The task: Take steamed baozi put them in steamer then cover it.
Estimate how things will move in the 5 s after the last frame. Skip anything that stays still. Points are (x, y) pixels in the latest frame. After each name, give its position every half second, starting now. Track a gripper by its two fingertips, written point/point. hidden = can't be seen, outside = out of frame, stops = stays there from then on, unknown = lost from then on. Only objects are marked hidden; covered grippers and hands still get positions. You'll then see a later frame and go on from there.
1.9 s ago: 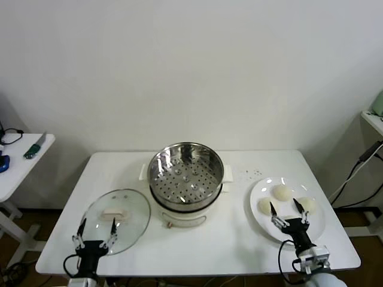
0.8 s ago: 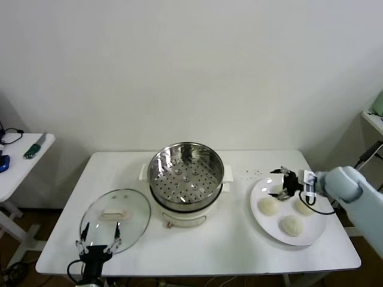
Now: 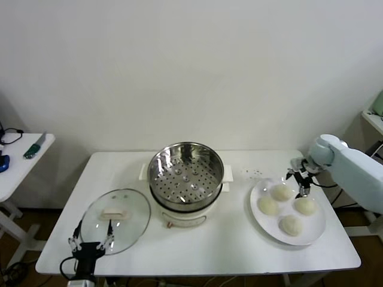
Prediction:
white baozi: (282, 193) (282, 193) (282, 192) (265, 178) (238, 155) (207, 138) (186, 154) (186, 165) stops
robot's left gripper: (81, 220)/(109, 218) (80, 220)/(108, 219) (79, 220)/(108, 219) (79, 220)/(108, 219) (80, 223)/(109, 222) (79, 223)/(108, 222) (77, 224)/(106, 224) (77, 226)/(106, 225) (79, 226)/(108, 226) (81, 223)/(110, 222) (80, 221)/(109, 220)
robot's right gripper: (288, 181)/(296, 200) (281, 183)/(290, 201) (281, 186)/(289, 201) (279, 179)/(286, 193) (244, 140)/(257, 152) (196, 137)/(213, 141) (178, 154)/(196, 154) (177, 164)/(197, 163) (176, 155)/(197, 156) (204, 137)/(223, 149) (251, 156)/(260, 176)

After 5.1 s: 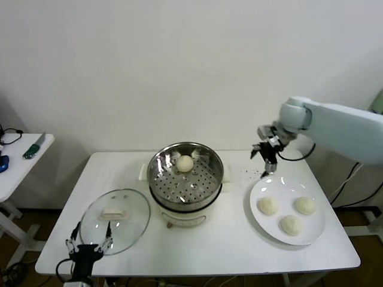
white baozi: (268, 206) (268, 206) (268, 206) (267, 205) (261, 177) (230, 150) (195, 151) (171, 174) (171, 181) stops
robot's left gripper: (79, 221)/(108, 220) (79, 224)/(108, 224) (79, 227)/(108, 226) (79, 227)/(108, 226) (81, 226)/(111, 226) (86, 226)/(115, 226) (86, 225)/(116, 226) (82, 229)/(112, 230) stops
robot's right gripper: (257, 164)/(266, 184) (267, 189)/(273, 209) (268, 197)/(273, 217) (269, 199)/(273, 214) (263, 173)/(266, 188) (228, 135)/(230, 150) (189, 147)/(193, 162) (171, 169)/(175, 184) (171, 171)/(176, 189) (196, 154)/(202, 173) (251, 170)/(259, 190)

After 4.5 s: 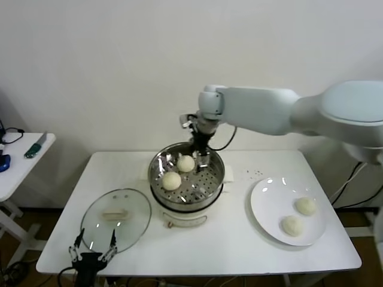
white baozi: (291, 225) (291, 225) (291, 225) (291, 225) (292, 224) (286, 216) (276, 197) (243, 163) (206, 163) (195, 179) (190, 193)
robot's right gripper: (196, 154)/(202, 173) (251, 170)/(259, 190) (284, 203)/(295, 224) (290, 214)/(301, 236) (290, 215)/(300, 236) (289, 215)/(297, 232) (275, 196)/(287, 211) (238, 153)/(254, 163) (196, 159)/(215, 162) (182, 185)/(202, 185) (181, 192)/(204, 192)

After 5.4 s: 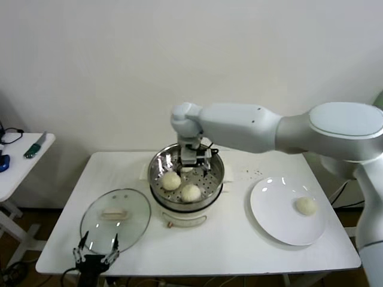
white baozi: (305, 206) (305, 206) (305, 206) (305, 206) (305, 206) (303, 199) (288, 178) (246, 150) (211, 152) (203, 167) (204, 174)
robot's left gripper: (88, 230)/(116, 232) (90, 229)/(118, 231) (90, 230)/(119, 232) (90, 232)/(118, 234) (89, 232)/(117, 234) (88, 233)/(117, 235) (92, 231)/(120, 233) (98, 223)/(127, 225) (98, 222)/(127, 224) (95, 224)/(124, 225) (94, 225)/(123, 226)
robot's right gripper: (183, 176)/(207, 177) (223, 151)/(241, 166) (276, 170)/(286, 190) (300, 190)/(309, 209) (306, 196)/(313, 216) (305, 199)/(311, 215) (292, 175)/(296, 190) (246, 137)/(248, 152) (211, 146)/(213, 162) (205, 161)/(208, 176) (206, 164)/(210, 182)

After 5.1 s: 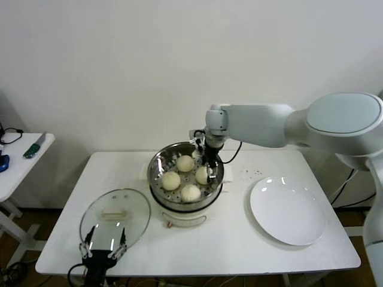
glass lid with white handle: (116, 222) (116, 222) (116, 222) (116, 222) (116, 222) (116, 222) (116, 222) (116, 222) (115, 221) (114, 221) (107, 217)
robot's left gripper: (94, 225)/(123, 226) (90, 224)/(120, 225) (91, 214)/(121, 216) (85, 204)/(116, 207) (80, 202)/(105, 213) (99, 204)/(107, 219) (111, 202)/(114, 217) (114, 196)/(116, 210) (113, 193)/(115, 207) (115, 198)/(117, 203) (111, 196)/(111, 197)
robot's right gripper: (206, 164)/(210, 182) (207, 150)/(210, 169) (210, 131)/(205, 151) (231, 129)/(216, 145) (263, 147)/(243, 157) (283, 178)/(262, 185) (287, 188)/(266, 195) (287, 192)/(265, 199) (284, 194)/(263, 201) stops

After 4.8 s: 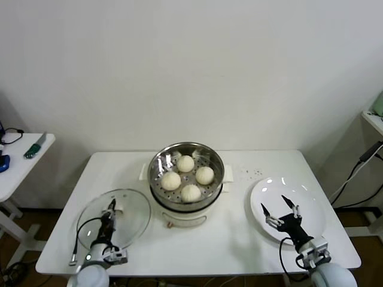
glass lid with white handle: (114, 221) (96, 211) (111, 196) (133, 181) (156, 168) (185, 166) (189, 168) (186, 171) stops
robot's left gripper: (115, 199)/(116, 200) (99, 189)/(100, 191) (82, 170)/(83, 172) (111, 149)/(112, 151) (156, 144)/(156, 146) (184, 143)/(185, 145) (186, 145)/(187, 147) (185, 147)/(185, 149) (184, 149)/(184, 150) (185, 150)/(185, 152) (181, 146)/(182, 158)
robot's right gripper: (282, 196)/(261, 204) (283, 193)/(262, 201) (280, 188)/(259, 196) (274, 187)/(254, 196) (278, 188)/(258, 196) (288, 191)/(267, 198) (291, 193)/(269, 199) (290, 193)/(269, 199) stops

